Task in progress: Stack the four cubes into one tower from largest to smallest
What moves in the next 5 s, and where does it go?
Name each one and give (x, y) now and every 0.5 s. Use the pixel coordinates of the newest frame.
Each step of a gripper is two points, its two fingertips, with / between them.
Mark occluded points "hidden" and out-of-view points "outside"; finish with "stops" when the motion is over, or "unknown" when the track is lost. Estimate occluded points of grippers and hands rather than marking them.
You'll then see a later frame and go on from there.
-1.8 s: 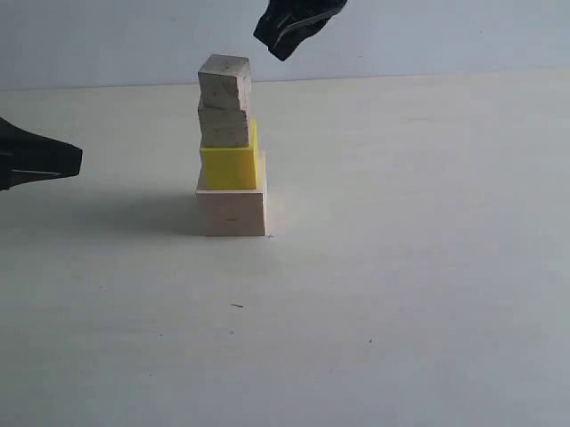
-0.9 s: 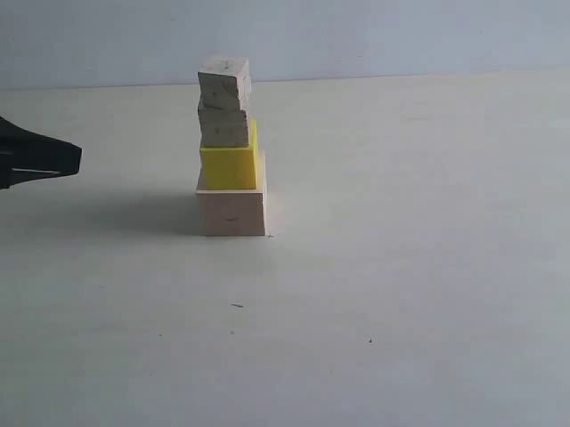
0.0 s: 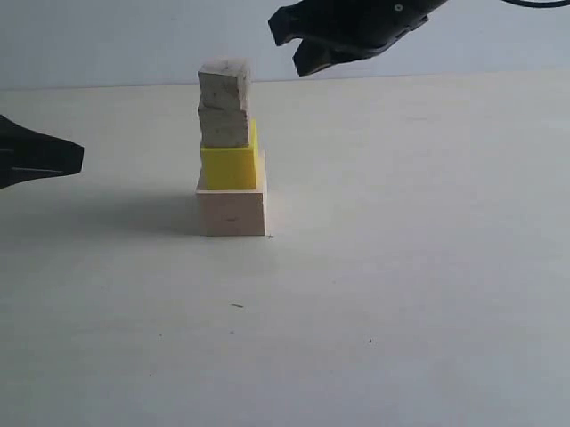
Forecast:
robot's right gripper: (296, 68)/(296, 68) (260, 97)/(260, 97) (257, 88)/(257, 88) (252, 93)/(253, 93) (250, 88)/(251, 88) (251, 84)/(251, 84) (247, 91)/(248, 91) (248, 89)/(248, 89) (245, 88)/(245, 88) (251, 88)/(251, 88) (257, 94)/(257, 94)

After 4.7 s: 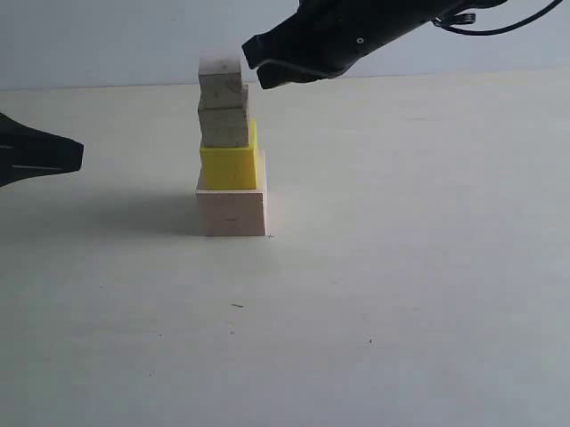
robot's right gripper: (259, 82)/(259, 82) (255, 96)/(256, 96) (248, 99)/(248, 99) (247, 99)/(247, 99) (245, 96)/(246, 96) (244, 95)/(245, 95) (244, 95)/(244, 95) (244, 96)/(244, 96) (243, 100)/(243, 100) (247, 102)/(247, 102) (246, 96)/(246, 96)

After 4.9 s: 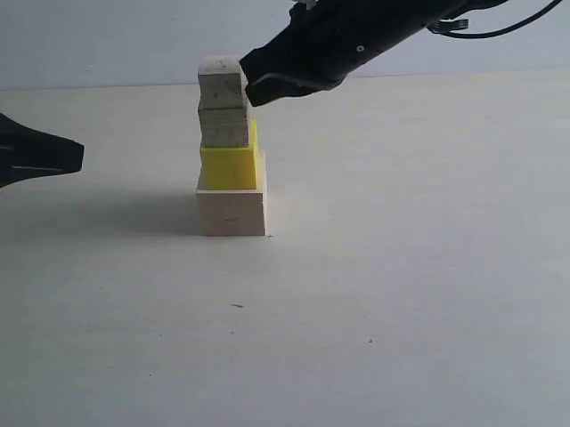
robot's left gripper: (87, 157)/(88, 158) (87, 157)/(88, 158) (87, 158)/(88, 158) (88, 159)/(88, 159) (88, 159)/(89, 159) (88, 159)/(89, 159) (88, 159)/(89, 159) (88, 159)/(89, 159) (88, 159)/(89, 159) (87, 160)/(88, 160) outside
robot's right gripper: (247, 98)/(248, 98) (242, 91)/(242, 91) (245, 90)/(245, 90) (243, 92)/(243, 92) (242, 95)/(242, 95) (271, 96)/(272, 96) (275, 162)/(275, 162) (261, 164)/(261, 164) (258, 165)/(259, 164) (303, 142)/(303, 142) outside

